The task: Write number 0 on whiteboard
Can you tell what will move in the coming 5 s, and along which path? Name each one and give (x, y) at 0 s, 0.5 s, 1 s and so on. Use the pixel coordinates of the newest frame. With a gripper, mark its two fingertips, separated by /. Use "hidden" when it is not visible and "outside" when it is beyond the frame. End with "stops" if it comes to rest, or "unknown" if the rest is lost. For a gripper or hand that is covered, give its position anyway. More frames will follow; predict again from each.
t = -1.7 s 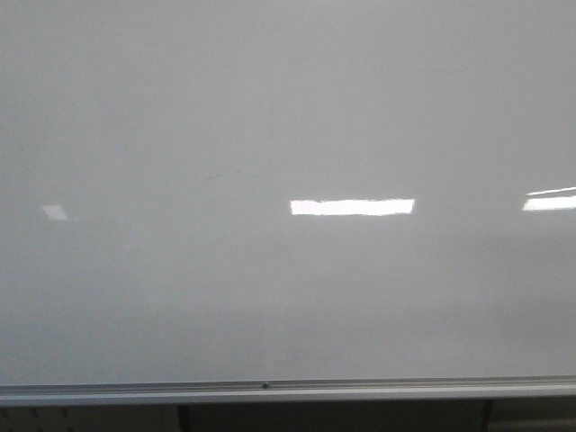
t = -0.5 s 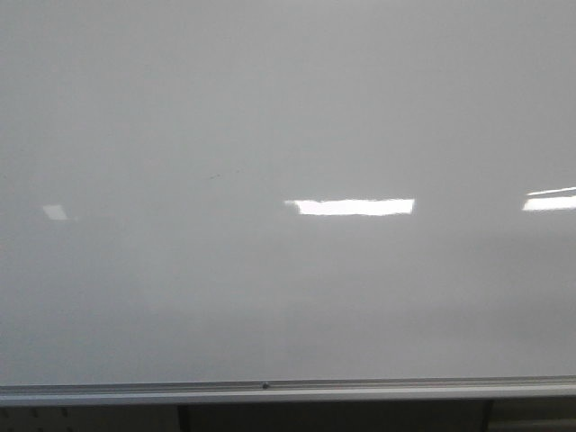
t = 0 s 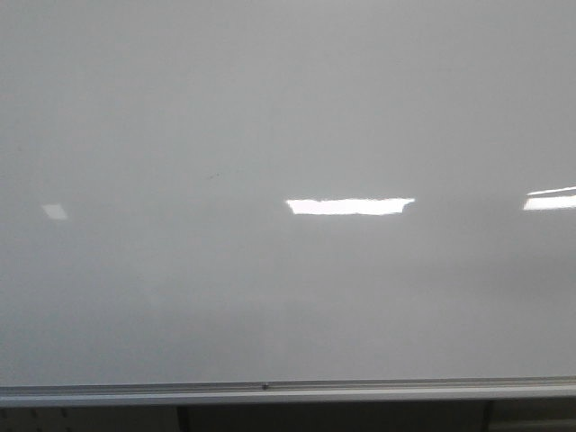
robot's left gripper: outside outside outside outside outside outside outside outside outside (37, 155)/(48, 158) (241, 281)/(245, 291)

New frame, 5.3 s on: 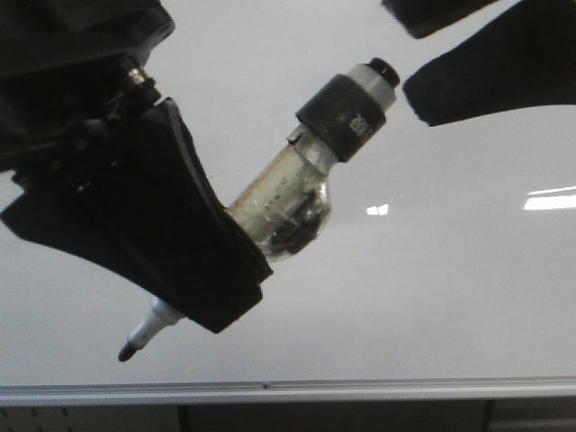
black-tipped marker wrapped in tape: (270, 203) (271, 204) (272, 206) (335, 218) (415, 232) (449, 178) (416, 18) (429, 9) (427, 26) (422, 54) (423, 88)
robot's left gripper: (241, 282)/(245, 292) (243, 278)/(248, 288) (243, 281)/(247, 292) (245, 273)/(255, 295) (249, 242)/(281, 289) stops
robot's right gripper: outside/(464, 74) (278, 49)/(319, 127) (298, 106)/(314, 135) (299, 109)/(316, 137) (316, 130)/(331, 157) (472, 103)/(489, 110) outside outside outside outside (415, 33)/(431, 34)

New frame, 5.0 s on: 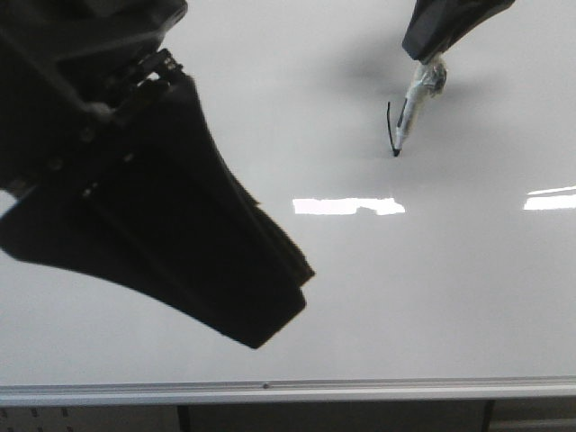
black-tipped marker wrapped in tape: (422, 88) (466, 88) (461, 16) (417, 20) (396, 41) (402, 11) (402, 11) (400, 10) (400, 10) (400, 10) (388, 10)
robot's right gripper: (415, 32)/(431, 33) (453, 38)/(469, 38) outside outside outside outside stops

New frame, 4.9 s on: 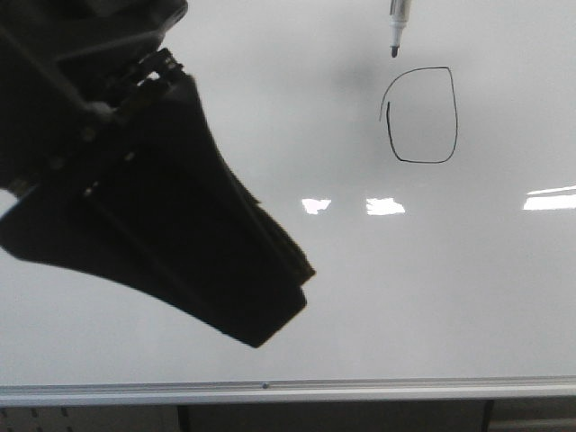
black-tipped marker wrapped in tape: (400, 10) (335, 9) (260, 13) (178, 19) (96, 25) hidden hidden hidden hidden hidden hidden
robot's left gripper: (250, 239)/(284, 285) outside outside outside (164, 28)/(173, 29) outside outside outside outside outside outside

